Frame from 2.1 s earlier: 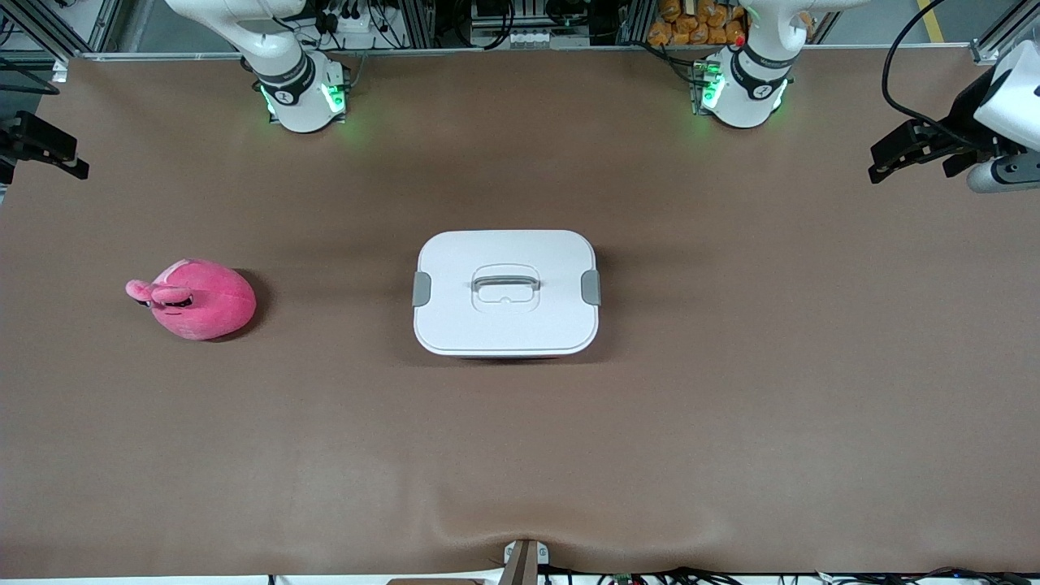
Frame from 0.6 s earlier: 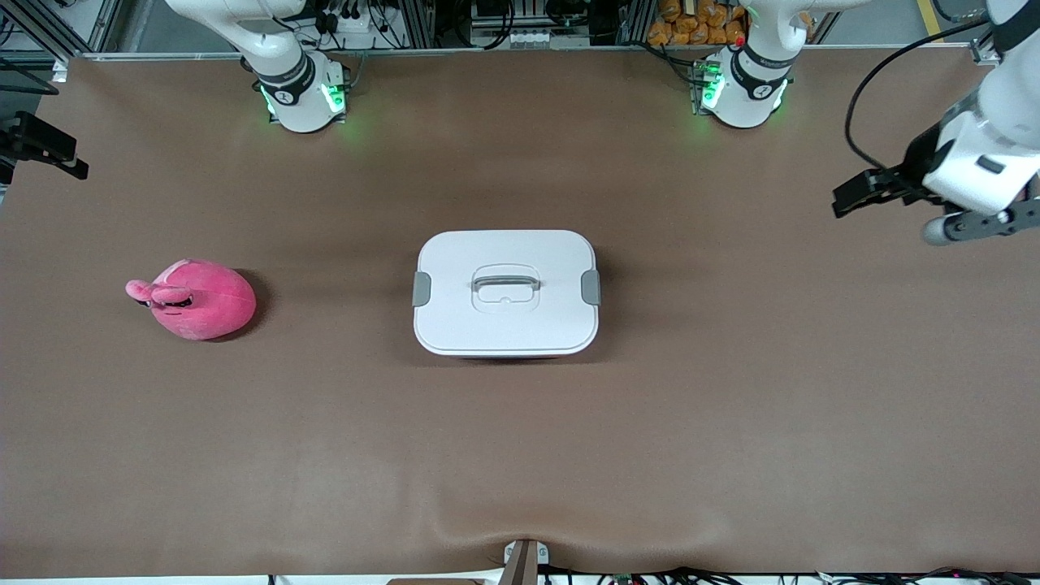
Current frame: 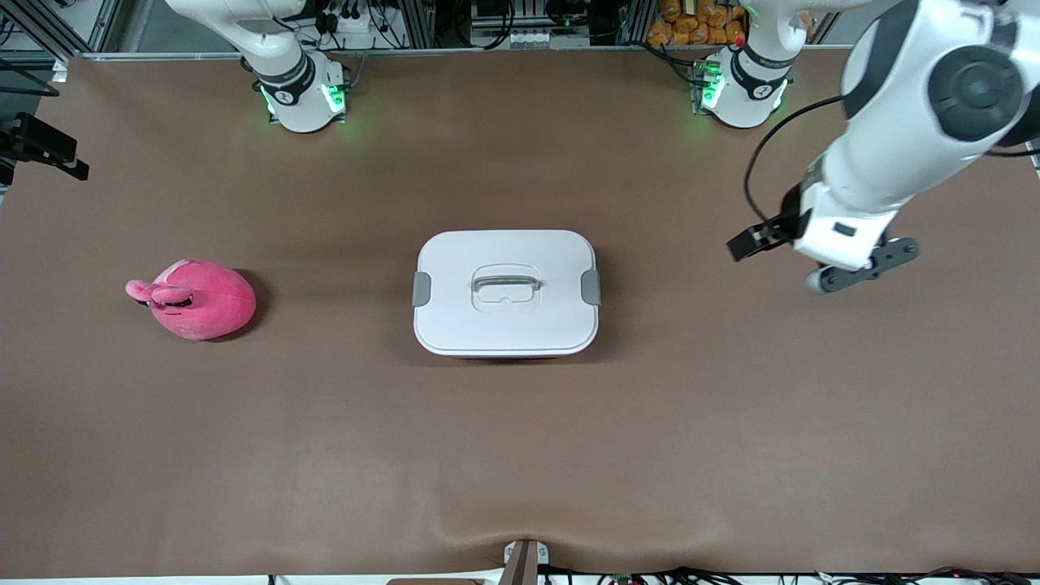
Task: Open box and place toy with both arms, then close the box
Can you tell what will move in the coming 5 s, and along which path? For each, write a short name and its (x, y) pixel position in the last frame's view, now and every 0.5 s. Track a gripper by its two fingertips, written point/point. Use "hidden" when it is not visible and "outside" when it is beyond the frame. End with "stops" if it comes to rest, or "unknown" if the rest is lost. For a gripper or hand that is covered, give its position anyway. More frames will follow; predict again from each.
robot's left gripper: (741, 260)/(796, 238) (640, 298)/(682, 266) (575, 304)/(604, 264) (543, 297)/(559, 257) (527, 299)/(532, 263) (519, 290)/(521, 259) (512, 284)/(514, 258) (509, 277)/(509, 268) (506, 276)/(506, 273) (502, 277)/(502, 274) (496, 273)/(497, 270)
robot's right gripper: (14, 178)/(84, 174) (14, 178)/(84, 174) (14, 179)/(84, 175) (15, 180)/(85, 176) (18, 183)/(88, 178) (20, 184)/(89, 180) (25, 189)/(93, 184) (28, 191)/(96, 187) (45, 206)/(110, 202) (53, 213)/(116, 209) (57, 218)/(120, 208)

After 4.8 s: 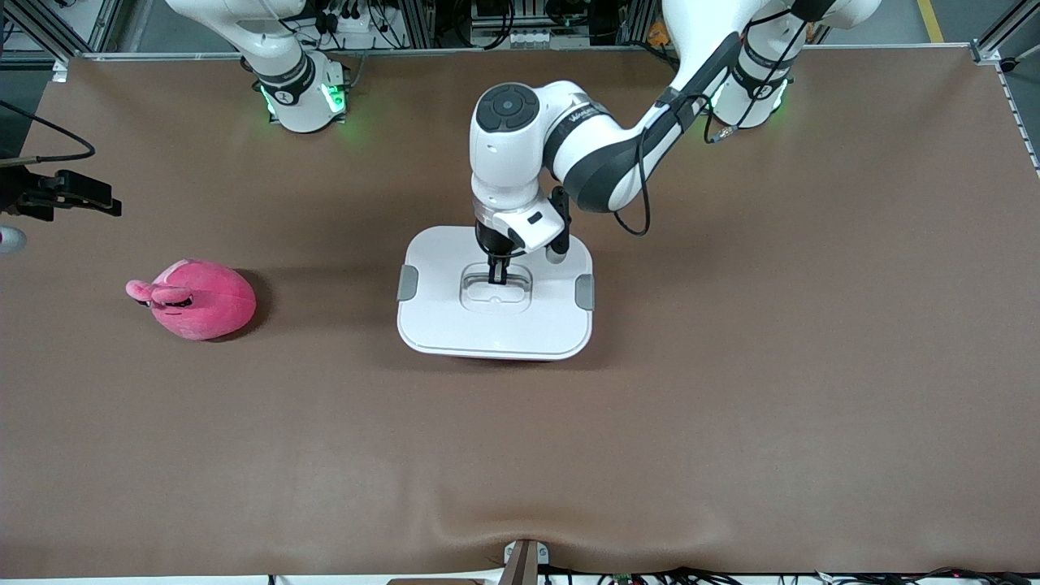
white box lid with grey clips: (496, 292) (499, 283) (558, 270) (653, 265) (721, 266) (744, 280) (754, 302) (763, 323) (769, 335) (774, 342) (777, 343)
robot's left gripper: (498, 276)/(498, 273) (503, 262)/(504, 258) (562, 250)/(563, 246) (663, 251)/(664, 247) (731, 251)/(731, 247) (761, 272)/(761, 268) (781, 299)/(781, 295) (775, 322)/(775, 318) (784, 332)/(783, 328) stops
robot's right gripper: (54, 214)/(117, 209) (64, 227)/(124, 209) (75, 242)/(128, 213) (84, 258)/(130, 221) (93, 278)/(131, 236) (107, 295)/(137, 249) (124, 310)/(150, 264) (141, 320)/(162, 274) (152, 325)/(170, 279) (162, 321)/(176, 275) (167, 320)/(180, 275)

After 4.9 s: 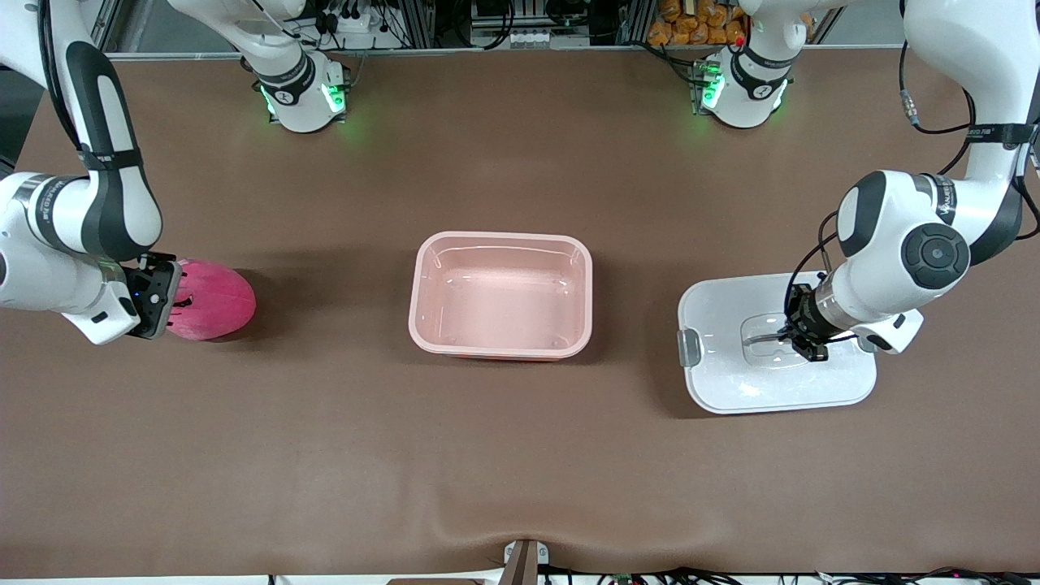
white box lid with grey clips: (777, 343) (777, 343) (775, 343) (774, 344) (779, 347) (791, 355) (798, 361) (796, 362) (792, 360) stops
pink plush toy: (198, 299) (198, 299) (200, 300) (200, 300) (204, 294) (221, 280) (256, 268) (304, 260) (349, 251) (392, 247) (425, 256)
robot's left gripper: (787, 335)/(786, 331) (786, 335)/(785, 332) (784, 336)/(784, 332) (782, 335)/(781, 332) (786, 335)/(785, 332) (804, 347)/(803, 343) (809, 351)/(807, 347) (806, 351)/(805, 347) (801, 350)/(800, 346) stops
robot's right gripper: (165, 321)/(178, 275) (178, 315)/(188, 278) (188, 301)/(189, 293) (182, 300)/(183, 294) (181, 291)/(183, 285) (199, 282)/(202, 277) (233, 266)/(238, 262) (286, 259)/(292, 256) (326, 249)/(332, 247) (379, 240)/(386, 238) (411, 252)/(418, 251)

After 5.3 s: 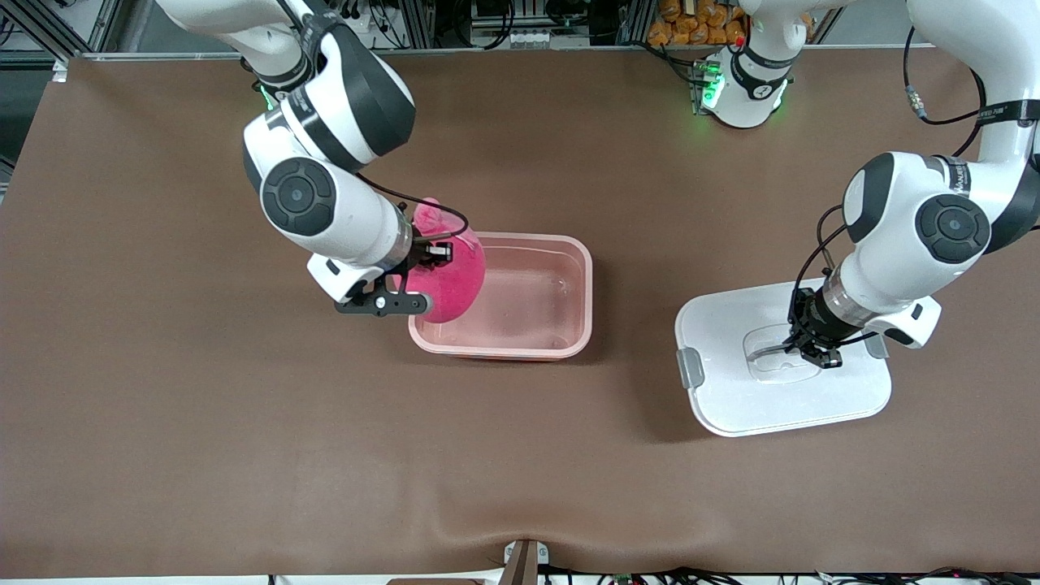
white box lid with grey clips: (783, 356) (786, 350) (779, 347) (762, 344) (743, 341) (722, 333) (711, 325) stops
pink plush toy: (444, 265) (460, 280) (471, 293) (486, 299) (504, 301) (516, 301) stops
robot's left gripper: (793, 346)/(791, 342) (794, 339)/(793, 335) (794, 336)/(793, 332) (775, 334)/(774, 330) (753, 330)/(753, 326) (729, 322)/(729, 319) (716, 311)/(716, 308) stops
robot's right gripper: (425, 263)/(432, 263) (449, 280)/(455, 280) (458, 295)/(464, 295) (476, 302)/(482, 303) (508, 307)/(514, 308) (530, 311)/(535, 313) (544, 317)/(549, 318) (526, 317)/(554, 326) (515, 312)/(556, 327) (521, 310)/(560, 329) (531, 309)/(567, 334)

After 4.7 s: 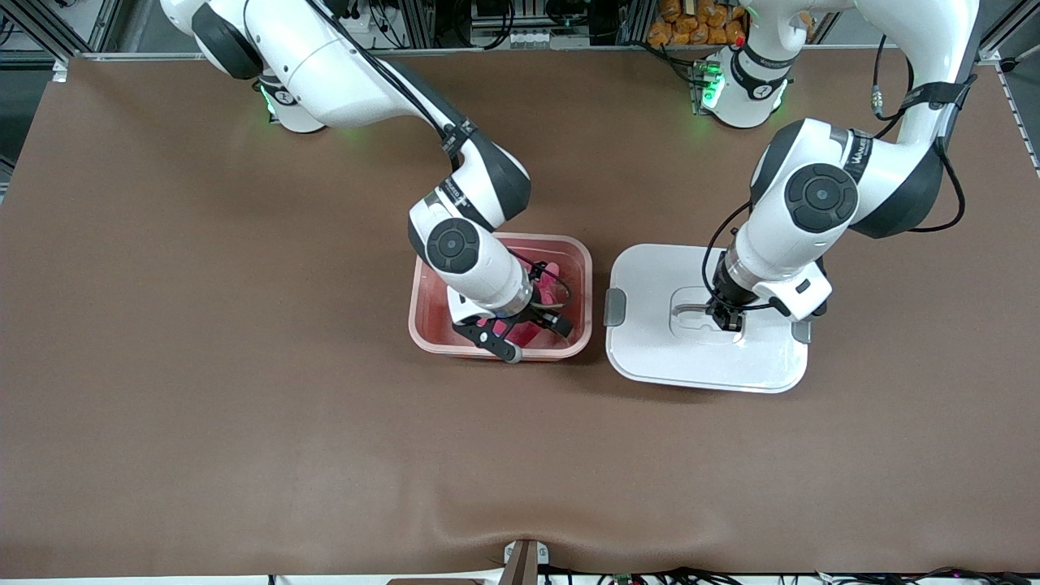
white box lid with grey clips: (707, 318) (708, 318) (709, 318) (709, 319) (713, 321) (679, 311) (618, 294) (563, 281) (537, 274) (517, 269) (517, 279)
robot's left gripper: (715, 309)/(715, 305) (716, 308)/(716, 305) (716, 308)/(716, 305) (716, 308)/(716, 305) (723, 312)/(723, 308) (696, 301)/(696, 297) (620, 278)/(620, 275) (565, 261)/(565, 258) (529, 251)/(529, 248) (518, 250)/(518, 247) (517, 260)/(517, 257)
robot's right gripper: (523, 311)/(562, 331) (538, 310)/(573, 336) (543, 299)/(576, 330) (504, 293)/(540, 327) (437, 293)/(478, 325) (333, 297)/(375, 327) (248, 283)/(297, 304) (169, 265)/(227, 276) (88, 249)/(158, 250) (37, 233)/(110, 231) (48, 214)/(120, 212)

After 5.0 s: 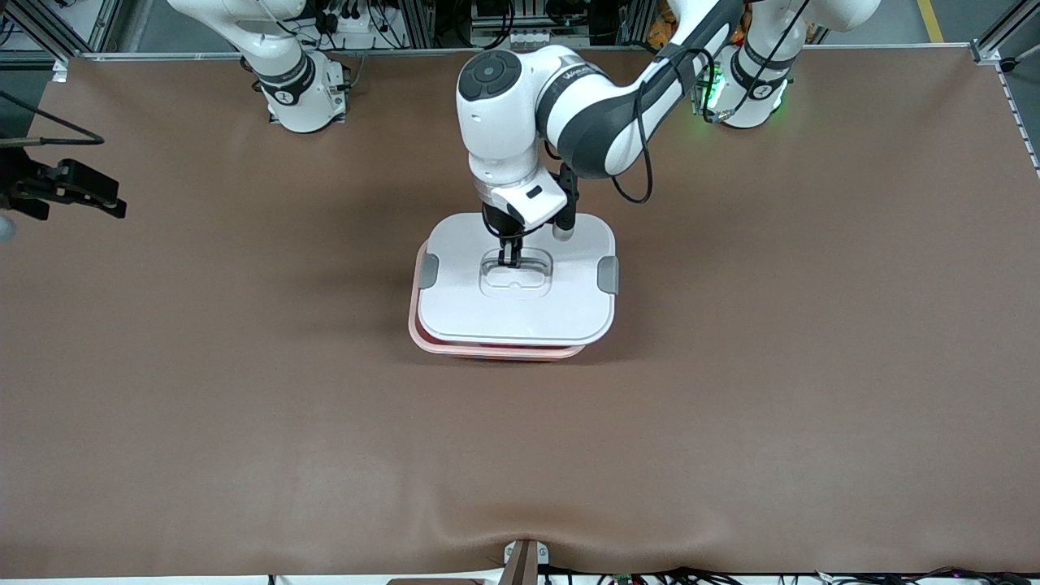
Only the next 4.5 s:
robot's left gripper: (517, 261)/(517, 257) (504, 259)/(504, 256) (501, 266)/(502, 264) stops
robot's right gripper: (50, 213)/(121, 211) (66, 195)/(135, 193) (49, 195)/(121, 194) (17, 194)/(90, 193) (20, 193)/(92, 192) (20, 193)/(93, 192) (23, 189)/(95, 188) (20, 190)/(92, 189) outside/(62, 191) outside/(63, 191)

